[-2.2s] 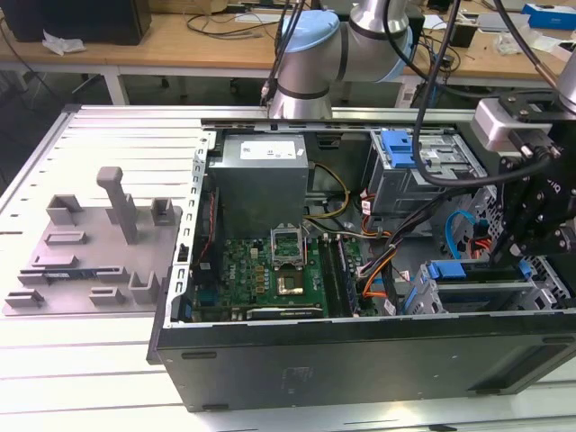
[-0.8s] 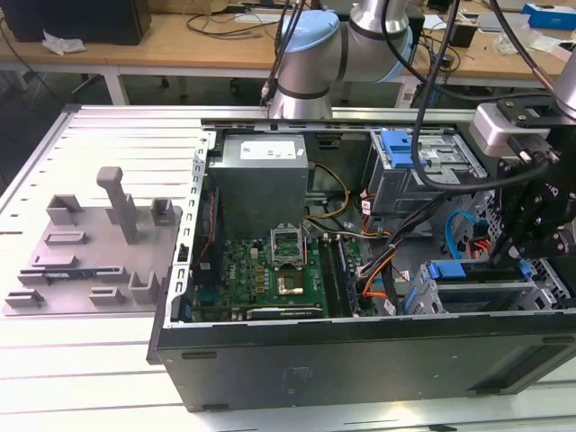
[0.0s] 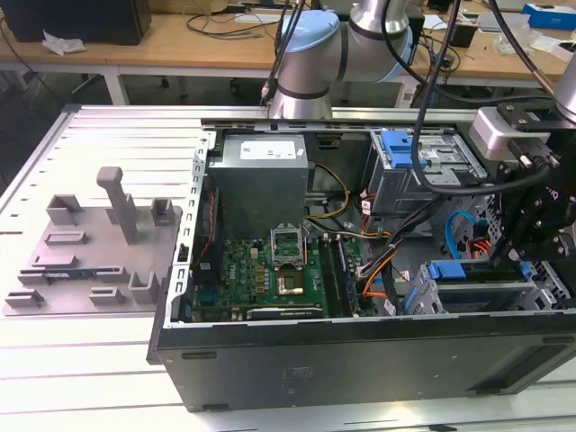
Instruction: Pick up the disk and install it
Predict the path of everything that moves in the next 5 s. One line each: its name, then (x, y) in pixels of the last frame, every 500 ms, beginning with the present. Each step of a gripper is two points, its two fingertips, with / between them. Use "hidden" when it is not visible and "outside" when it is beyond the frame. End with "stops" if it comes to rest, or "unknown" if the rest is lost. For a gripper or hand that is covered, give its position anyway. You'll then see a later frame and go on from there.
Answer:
gripper: (505, 259)/(507, 264) (505, 260)/(507, 265) (504, 260)/(507, 266) (503, 253)/(512, 268) (510, 244)/(519, 260) (515, 236)/(525, 252) (516, 236)/(525, 252) (516, 236)/(525, 252) (516, 237)/(525, 252) (515, 235)/(524, 251) (503, 217)/(512, 230)

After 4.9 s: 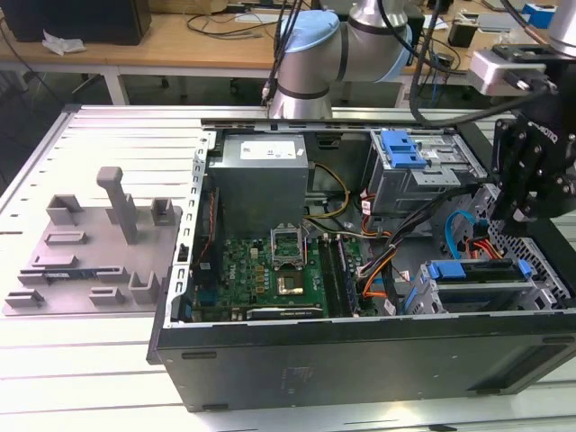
gripper: (504, 219)/(513, 232) (497, 215)/(506, 227) (496, 214)/(505, 226) (492, 212)/(501, 225) (495, 213)/(504, 225) (498, 212)/(507, 225) (488, 214)/(497, 227) (486, 216)/(495, 229) (485, 218)/(494, 231) stops

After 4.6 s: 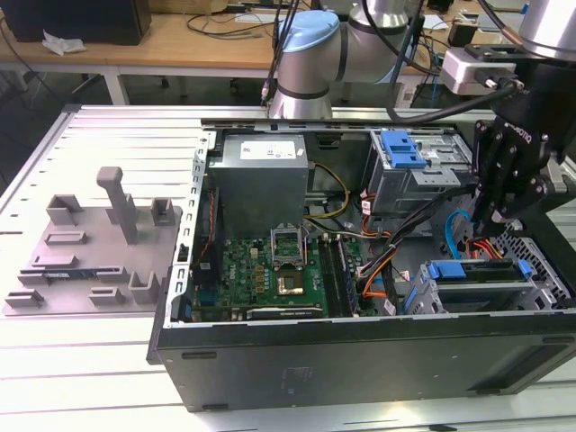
gripper: (483, 220)/(491, 233) (482, 221)/(490, 234) (482, 225)/(487, 232) (483, 227)/(485, 231) (483, 227)/(485, 231) (486, 233)/(488, 237) (493, 239)/(495, 243) (491, 245)/(494, 250) stops

